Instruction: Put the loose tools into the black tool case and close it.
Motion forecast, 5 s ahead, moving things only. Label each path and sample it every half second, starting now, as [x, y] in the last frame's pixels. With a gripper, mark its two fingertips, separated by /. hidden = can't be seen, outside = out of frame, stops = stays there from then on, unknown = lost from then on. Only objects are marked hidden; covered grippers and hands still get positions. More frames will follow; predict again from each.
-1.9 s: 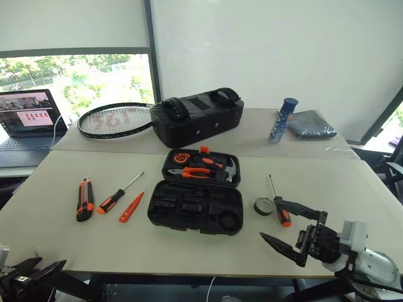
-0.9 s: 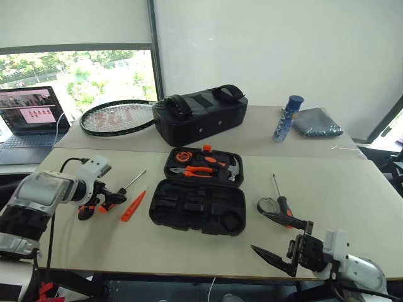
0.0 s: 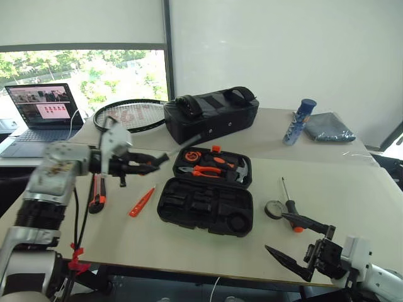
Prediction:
black and orange screwdriver: [166, 157] [188, 174] [194, 183] [198, 189] stops
left gripper: [157, 160]/[159, 168] [179, 174]/[177, 181] [185, 181]/[182, 186] [190, 184]/[187, 189] [199, 185]/[194, 189] [200, 185]/[196, 189] [199, 186]/[197, 189] [179, 191]/[182, 196] [130, 198]/[144, 208] [79, 220]/[101, 232] [122, 210]/[136, 232]
right gripper: [281, 215]/[264, 245] [287, 213]/[268, 243] [292, 212]/[270, 239] [295, 212]/[271, 238] [291, 216]/[269, 242] [290, 216]/[269, 241] [289, 214]/[268, 240] [287, 213]/[266, 239] [283, 212]/[264, 238] [278, 210]/[261, 238] [315, 233]/[291, 253]

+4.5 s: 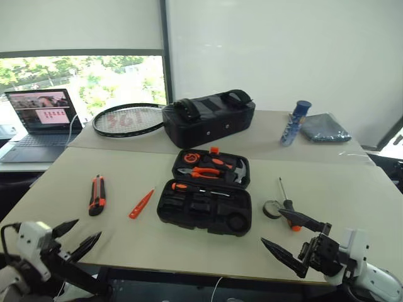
black and orange screwdriver: [288, 206] [288, 206] [288, 206] [291, 207] [293, 207] [308, 193] [272, 181] [234, 193] [220, 197] [216, 199] [218, 199]
left gripper: [79, 220]/[101, 232] [122, 210]/[136, 232] [150, 203]/[158, 231] [155, 203]/[163, 232] [155, 204]/[163, 233] [156, 205]/[165, 234] [157, 206]/[166, 235] [158, 207]/[167, 236] [158, 205]/[168, 233] [159, 204]/[168, 232] [154, 204]/[165, 231]
right gripper: [278, 210]/[261, 238] [315, 233]/[291, 253] [338, 236]/[309, 248] [315, 220]/[291, 228] [306, 216]/[287, 220] [320, 201]/[307, 206] [288, 185]/[278, 193] [250, 192]/[246, 201] [237, 194]/[234, 204] [225, 191]/[227, 208] [217, 197]/[215, 201]

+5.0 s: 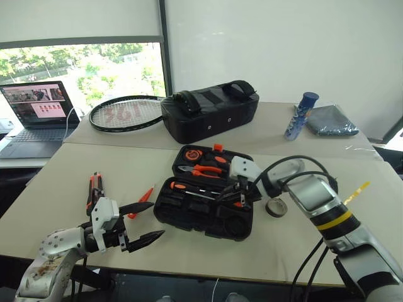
orange voltage tester pen: [141, 203] [139, 204] [139, 204] [142, 203] [144, 203] [144, 203] [143, 201] [145, 197] [170, 198] [191, 199] [190, 199]
left gripper: [154, 204]/[165, 231] [154, 203]/[166, 230] [155, 201]/[166, 228] [118, 204]/[134, 226] [77, 214]/[98, 228] [114, 196]/[133, 208] [136, 193]/[151, 203] [143, 194]/[148, 199] [169, 195]/[170, 201] [189, 195]/[186, 202] [188, 195]/[186, 202]
right gripper: [217, 197]/[215, 201] [213, 198]/[212, 202] [215, 196]/[213, 200] [269, 201]/[268, 206] [275, 203]/[264, 230] [266, 199]/[254, 231] [255, 195]/[245, 227] [253, 190]/[244, 220] [258, 194]/[249, 226] [262, 198]/[253, 230] [262, 198]/[252, 229]

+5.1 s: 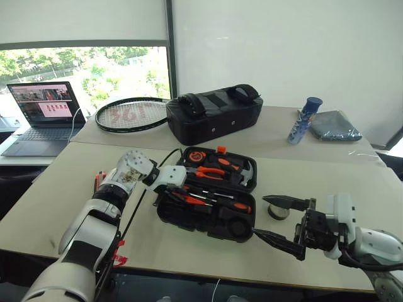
orange and black utility knife: [101, 192] [101, 192] [101, 192] [101, 192] [101, 192] [100, 192] [100, 193] [100, 193] [107, 194] [143, 200] [179, 206]
left gripper: [188, 195]/[186, 203] [199, 190]/[191, 203] [192, 194]/[190, 197] [193, 196]/[191, 198] [193, 198]/[191, 200] [136, 206]/[146, 213] [64, 212]/[89, 221] [74, 199]/[100, 199] [102, 189]/[120, 193] [137, 193]/[145, 202] [173, 197]/[171, 212]
right gripper: [262, 198]/[252, 229] [264, 198]/[255, 226] [264, 199]/[254, 227] [263, 200]/[254, 228] [263, 200]/[253, 228] [262, 201]/[253, 230] [262, 201]/[252, 232] [258, 195]/[248, 226] [253, 192]/[242, 222] [261, 196]/[248, 227] [268, 201]/[255, 231]

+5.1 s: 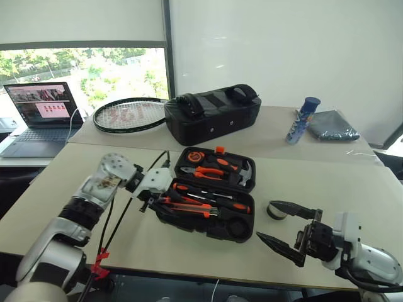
orange and black utility knife: [186, 208] [192, 214] [192, 216] [195, 215] [198, 214] [197, 213] [197, 213] [196, 213] [196, 213] stops
left gripper: [180, 198]/[176, 214] [190, 202]/[183, 218] [205, 198]/[195, 221] [204, 200]/[197, 214] [201, 207]/[198, 212] [200, 210]/[197, 213] [202, 206]/[199, 209] [201, 205]/[199, 208] [188, 201]/[186, 211] [167, 195]/[165, 216] [155, 193]/[154, 221]
right gripper: [269, 202]/[256, 232] [271, 203]/[256, 233] [271, 201]/[256, 230] [271, 201]/[257, 231] [271, 203]/[257, 232] [271, 203]/[256, 233] [268, 203]/[254, 233] [268, 203]/[253, 232] [285, 212]/[269, 239] [315, 227]/[296, 252] [320, 218]/[302, 240]

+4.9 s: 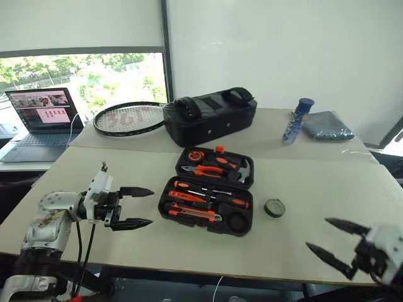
black tool case: [210, 192] [212, 192] [213, 192] [213, 192] [215, 192] [213, 192] [213, 192] [215, 202] [215, 208] stops
black and orange screwdriver: [201, 189] [203, 188] [205, 188] [205, 188] [206, 188] [205, 188] [205, 188] [205, 200] [205, 205] stops
black and orange screwdriver: [220, 198] [222, 198] [224, 199] [224, 199] [225, 199] [224, 199] [224, 199] [227, 209] [227, 215] stops
orange voltage tester pen: [189, 197] [190, 197] [192, 196] [192, 196] [193, 196] [192, 196] [192, 196] [195, 212] [193, 218] stops
orange and black utility knife: [193, 213] [194, 213] [196, 213] [196, 213] [196, 213] [196, 213] [196, 213] [201, 230] [200, 236] stops
black tape roll: [275, 208] [276, 210] [277, 211] [237, 216] [242, 223] [241, 223] [241, 223] [251, 233] [250, 242] stops
left gripper: [154, 193]/[153, 221] [160, 192]/[160, 220] [166, 191]/[167, 219] [168, 196]/[168, 225] [165, 196]/[166, 224] [140, 178]/[149, 186] [167, 189]/[166, 195] [167, 209]/[166, 214] [157, 210]/[159, 215] [181, 181]/[182, 185] [183, 179]/[183, 183]
right gripper: [325, 219]/[305, 242] [301, 215]/[289, 231] [277, 211]/[273, 219] [238, 218]/[233, 228] [239, 220]/[240, 233] [267, 216]/[265, 225] [258, 202]/[258, 206] [264, 216]/[265, 221] [272, 228]/[269, 234] [255, 188]/[255, 193] [257, 187]/[257, 191]

